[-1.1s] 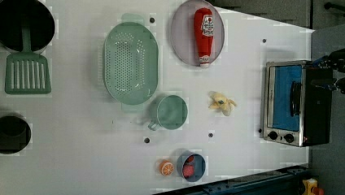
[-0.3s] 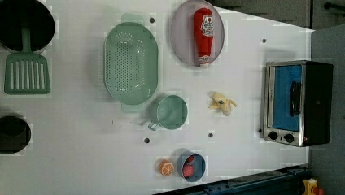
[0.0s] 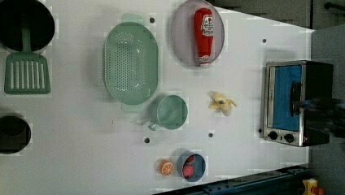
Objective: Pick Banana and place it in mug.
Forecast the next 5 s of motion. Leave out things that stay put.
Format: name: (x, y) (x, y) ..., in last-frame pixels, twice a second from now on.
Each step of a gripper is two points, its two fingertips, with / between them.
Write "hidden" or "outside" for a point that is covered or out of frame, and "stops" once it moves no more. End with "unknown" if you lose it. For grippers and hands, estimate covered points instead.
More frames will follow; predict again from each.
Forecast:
peeled plush banana: (222, 103) (222, 103) (222, 103) (221, 101) (233, 95) (265, 89) (287, 97) (233, 113) (201, 118) (189, 108) (171, 112)
black robot gripper: (294, 103)/(307, 123) (238, 110)/(256, 119) (220, 106)/(236, 109) (211, 108)/(224, 107) (224, 105)/(235, 105) (256, 102)/(267, 102) (277, 113)/(287, 115) (221, 130)/(233, 131) (189, 131)/(200, 133) (181, 114)/(193, 120) (183, 107)/(199, 120)

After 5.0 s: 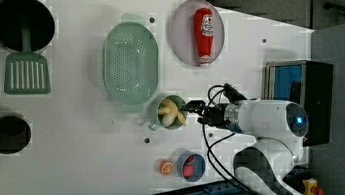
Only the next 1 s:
black robot gripper: (182, 108)/(198, 120) (201, 99)/(221, 116) (286, 82)/(301, 107)

